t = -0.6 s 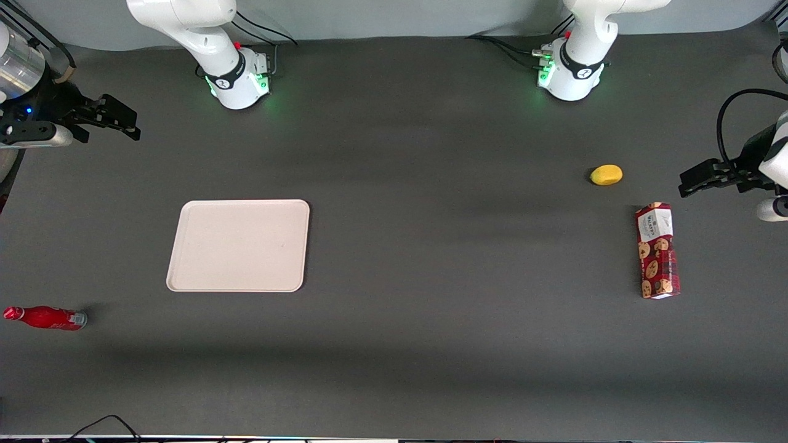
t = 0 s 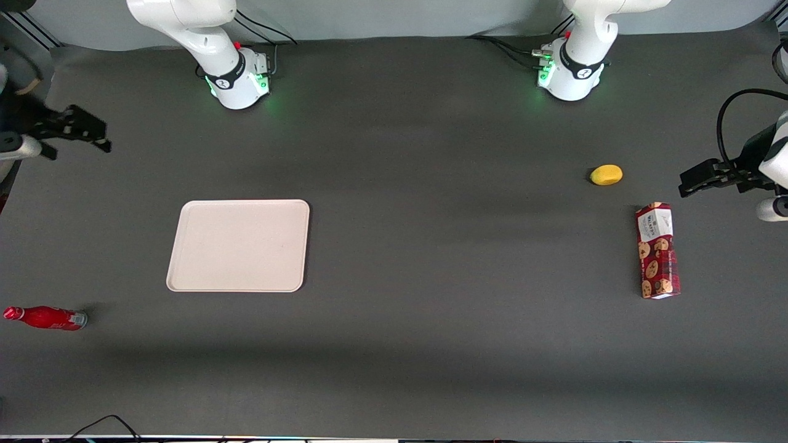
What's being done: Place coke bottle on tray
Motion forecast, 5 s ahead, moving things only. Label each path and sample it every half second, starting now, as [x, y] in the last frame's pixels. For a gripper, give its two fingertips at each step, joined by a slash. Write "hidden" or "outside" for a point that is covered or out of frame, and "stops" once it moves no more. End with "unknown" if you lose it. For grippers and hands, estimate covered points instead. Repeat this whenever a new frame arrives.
red coke bottle: [48, 317] [48, 317] [48, 317] [48, 317] [48, 317] [43, 321] [37, 325] [38, 312] [42, 277] [65, 224] [117, 235]
gripper: [60, 156]/[109, 149] outside/[33, 209] outside/[17, 279] outside/[29, 300] [3, 331]/[36, 300] [12, 324]/[29, 308] [9, 326]/[22, 315] [0, 314]/[13, 302] outside [15, 224]/[32, 213] [96, 238]/[111, 232]

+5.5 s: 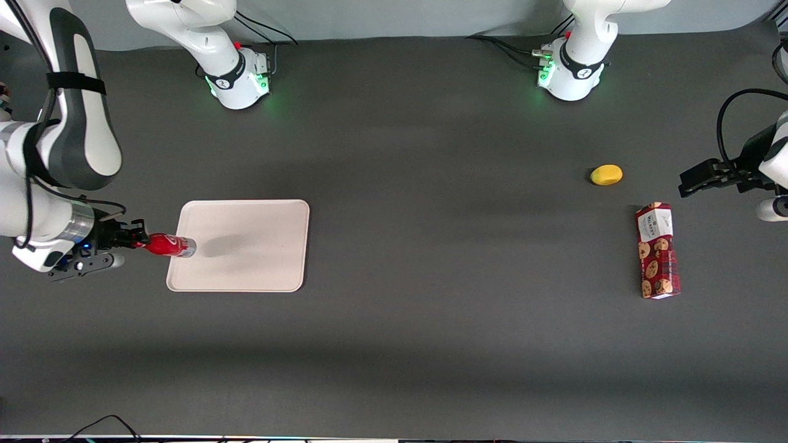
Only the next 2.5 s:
red coke bottle: [166, 245] [182, 242] [188, 236] stops
gripper: [135, 245]/[148, 241] [157, 239]/[169, 236] [145, 240]/[174, 236] [130, 227]/[171, 223] [72, 187]/[120, 184] [56, 165]/[107, 162]

